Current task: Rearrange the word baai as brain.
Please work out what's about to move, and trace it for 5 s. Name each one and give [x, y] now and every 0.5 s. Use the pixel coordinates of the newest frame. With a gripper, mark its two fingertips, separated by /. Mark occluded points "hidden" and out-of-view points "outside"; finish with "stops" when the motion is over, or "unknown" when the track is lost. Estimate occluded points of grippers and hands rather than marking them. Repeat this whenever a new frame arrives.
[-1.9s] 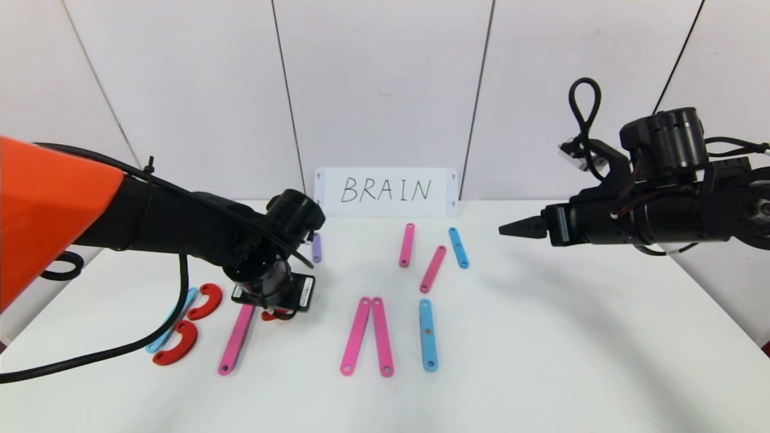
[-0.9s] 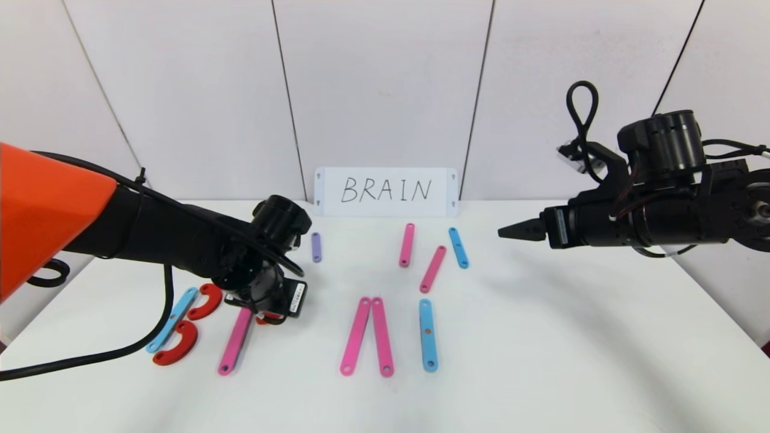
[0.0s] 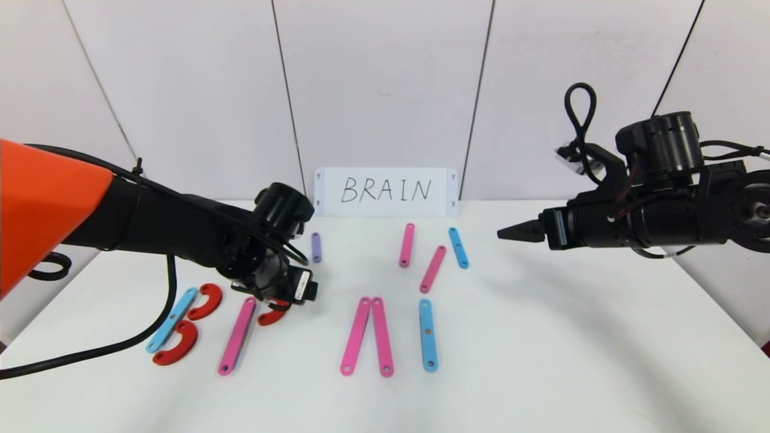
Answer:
short purple strip: [316, 248] hidden hidden hidden [312, 246] [310, 242] [298, 242] [281, 282] [269, 314] [262, 337] [262, 345]
robot's left gripper: [261, 284]/[309, 296] [277, 248]/[326, 253] [283, 243]/[329, 243] [294, 245]/[323, 244] [306, 246]/[312, 246] [304, 243]/[310, 243] [293, 241]/[299, 240] [278, 277]/[286, 275] [264, 319]/[273, 316] [262, 338]/[270, 334] [260, 345]/[269, 341]

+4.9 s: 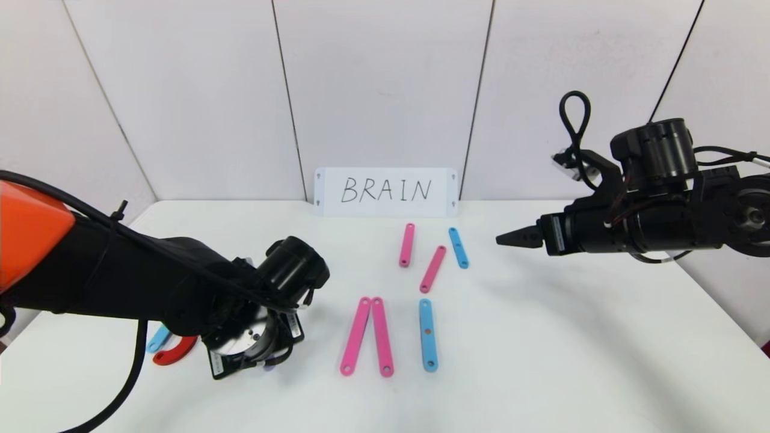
robot's left gripper: [260, 344]/[269, 340] [259, 347]/[268, 343] [241, 353]/[283, 336] [237, 344]/[301, 320] [240, 311]/[307, 300] [246, 246]/[302, 243] [223, 217]/[274, 222] [199, 203]/[244, 203] stops
robot's right gripper: [505, 238]/[547, 232] [505, 238]/[547, 232] [504, 239]/[547, 233] [503, 240]/[545, 234] [503, 243]/[545, 236] [493, 232]/[535, 223] [493, 231]/[535, 222] [465, 215]/[516, 205] [418, 214]/[469, 209] [394, 221]/[439, 217] [388, 240]/[431, 236]

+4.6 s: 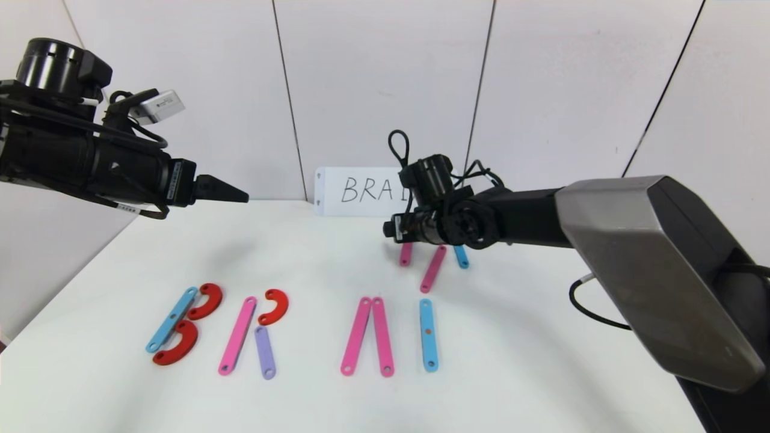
long pink strip: [407, 244] [407, 244] [407, 242] [407, 239] [417, 233] [449, 248] [478, 285] [484, 305] [484, 313] stops
robot's right gripper: [391, 225]/[436, 222] [388, 241]/[429, 237] [399, 241]/[416, 239] [404, 241]/[410, 240] [410, 224]/[417, 224] [444, 239]/[452, 239] [479, 281]/[487, 281] [481, 301]/[490, 302] [480, 309]/[490, 310] [465, 310]/[508, 314] [451, 282]/[506, 287]

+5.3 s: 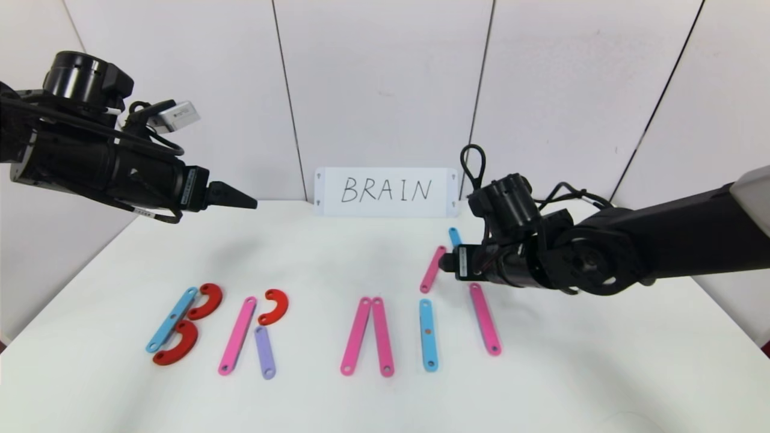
long blue strip: [458, 248] [458, 248] [458, 248] [458, 248] [460, 247] [462, 247] [467, 249] [482, 254] [494, 273] [506, 293] [514, 308]
robot's right gripper: [447, 262]/[501, 264] [458, 262]/[506, 255] [453, 254]/[498, 250] [450, 253]/[494, 249] [454, 250]/[484, 248] [465, 252]/[471, 252] [468, 254]/[474, 253] [484, 252]/[491, 252] [502, 288]/[509, 287] [513, 305]/[520, 303] [518, 310]/[524, 308]

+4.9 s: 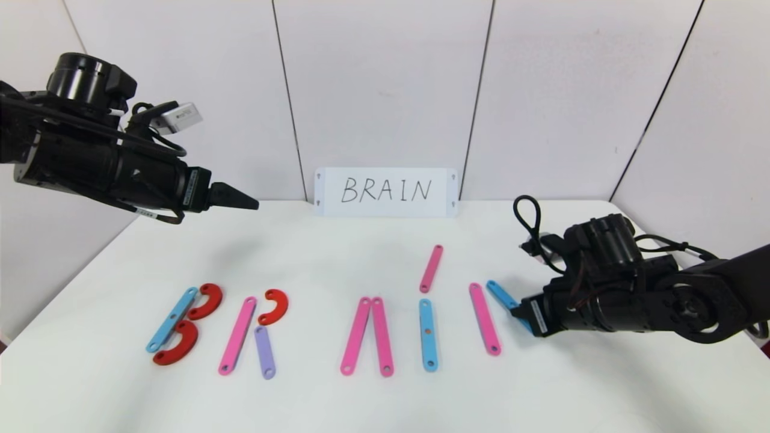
robot's right gripper: [518, 309]/[524, 307] [513, 312]/[527, 307] [503, 311]/[544, 297] [480, 286]/[525, 278] [461, 286]/[505, 280] [455, 291]/[499, 285] [451, 281]/[496, 274] [433, 258]/[478, 252] [420, 259]/[464, 254] [417, 263]/[461, 257] [419, 264]/[457, 259]

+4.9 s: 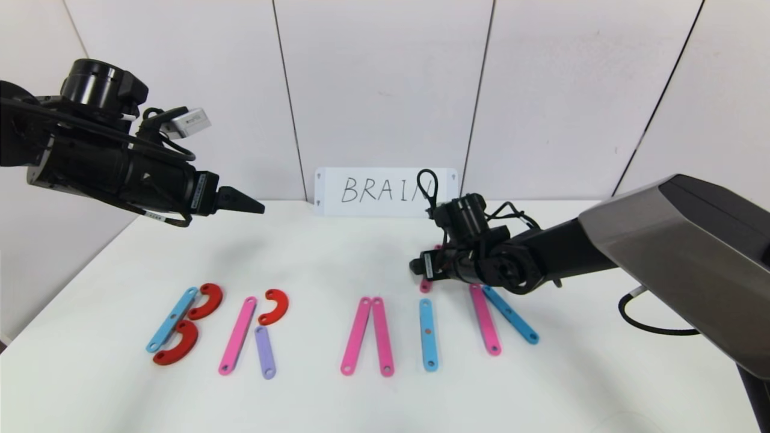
long pink strip: [431, 268] [433, 269] [436, 270] [460, 271] [500, 272] [528, 284] [537, 298] [535, 301] [534, 308] stops
robot's left gripper: [215, 206]/[257, 208] [215, 206]/[257, 208] [215, 206]/[257, 208] [215, 206]/[257, 208] [216, 207]/[258, 209] [217, 208]/[259, 210] [217, 208]/[259, 210] [217, 208]/[259, 210] [217, 208]/[259, 210] [217, 208]/[259, 210] [200, 204]/[245, 207]
robot's right gripper: [417, 264]/[459, 259] [430, 263]/[445, 261] [434, 263]/[440, 262] [443, 249]/[450, 249] [495, 252]/[502, 252] [527, 278]/[535, 278] [530, 288]/[538, 289] [530, 293]/[537, 293] [522, 293]/[546, 295] [506, 279]/[560, 283] [507, 243]/[561, 247]

